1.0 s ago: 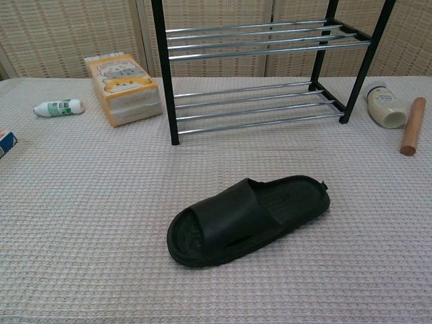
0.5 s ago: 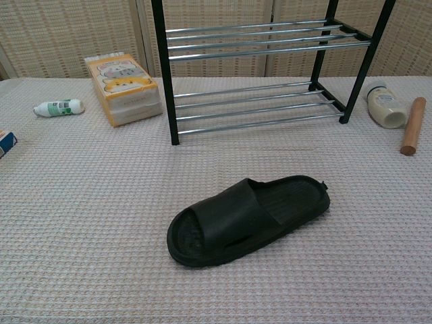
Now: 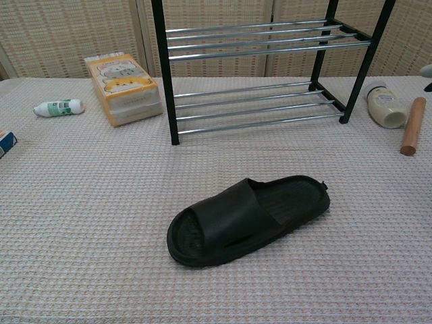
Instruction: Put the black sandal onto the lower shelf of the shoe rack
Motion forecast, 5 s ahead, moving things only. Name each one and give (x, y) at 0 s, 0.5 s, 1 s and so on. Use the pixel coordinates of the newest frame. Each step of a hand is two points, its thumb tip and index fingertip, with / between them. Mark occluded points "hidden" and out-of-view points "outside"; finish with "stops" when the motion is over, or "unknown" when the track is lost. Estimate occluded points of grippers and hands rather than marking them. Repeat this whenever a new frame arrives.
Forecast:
black sandal: (248, 220) (248, 220) (242, 219) (240, 219) (240, 220) (239, 211) (258, 161) (269, 119) (260, 106) (250, 102) (246, 103)
five-fingered robot hand: (431, 152)/(421, 72) (351, 211)/(290, 133) (291, 217)/(236, 154) (284, 220)/(235, 169) (285, 228)/(232, 171) (278, 224)/(232, 170) (289, 181)/(261, 127) (290, 140)/(278, 89) (272, 125)/(269, 80) (260, 120)/(260, 77) (256, 119)/(256, 75)

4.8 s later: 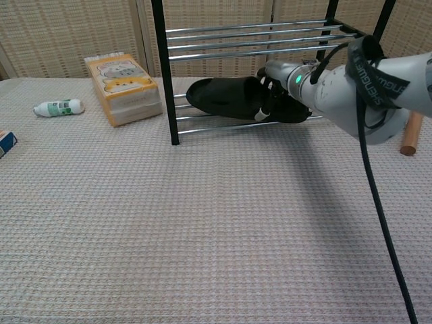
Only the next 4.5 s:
five-fingered robot hand: (255, 119)/(257, 77) (258, 120)/(254, 73) (272, 118)/(261, 74) (291, 120)/(274, 81) (299, 125)/(277, 90) (289, 134)/(263, 99) (274, 139)/(247, 104) (278, 132)/(250, 93) (351, 108)/(327, 59) (431, 91)/(417, 34)

